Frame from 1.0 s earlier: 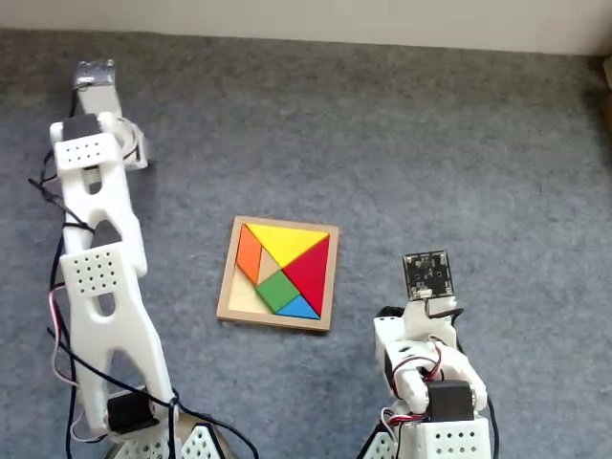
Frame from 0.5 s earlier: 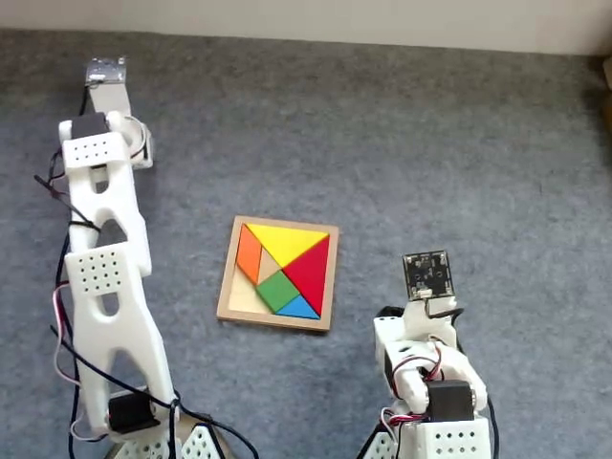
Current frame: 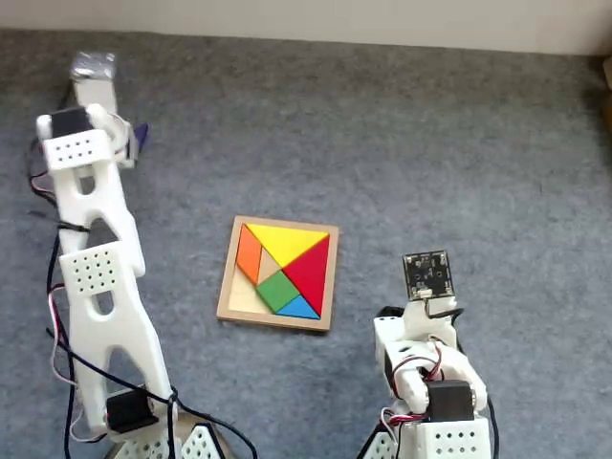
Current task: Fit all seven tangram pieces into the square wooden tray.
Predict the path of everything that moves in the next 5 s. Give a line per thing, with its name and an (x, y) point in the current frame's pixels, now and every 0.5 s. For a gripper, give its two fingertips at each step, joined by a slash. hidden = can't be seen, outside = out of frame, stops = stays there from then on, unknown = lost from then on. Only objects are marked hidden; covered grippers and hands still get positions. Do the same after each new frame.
purple triangle tangram piece: (131, 140) (126, 149) hidden (136, 183) (152, 196) (172, 213) (209, 248) (245, 279) (260, 291) (262, 295) (248, 296)
left gripper: (107, 151)/(124, 148) (113, 147)/(157, 138) (122, 146)/(155, 143) (123, 167)/(147, 172) (140, 185)/(164, 194) (162, 200)/(188, 214) (199, 235)/(227, 251) (234, 267)/(262, 282) (246, 277)/(277, 290) (248, 278)/(278, 288) (241, 268)/(258, 272)

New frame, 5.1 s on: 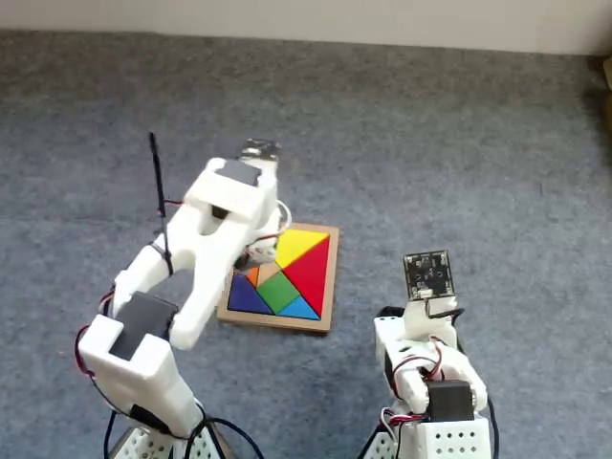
left gripper: (239, 266)/(253, 268) (229, 247)/(241, 249) (213, 249)/(225, 250) (200, 252)/(214, 252) (198, 252)/(211, 252) (195, 246)/(207, 245) (193, 253)/(203, 252) (187, 293)/(198, 296) (180, 320)/(191, 323) stops
right gripper: (413, 322)/(402, 320) (413, 322)/(402, 320) (413, 322)/(402, 320) (413, 322)/(402, 320) (413, 322)/(402, 320) (413, 322)/(402, 320) (413, 322)/(402, 320) (413, 328)/(401, 326) (412, 337)/(401, 335) stops

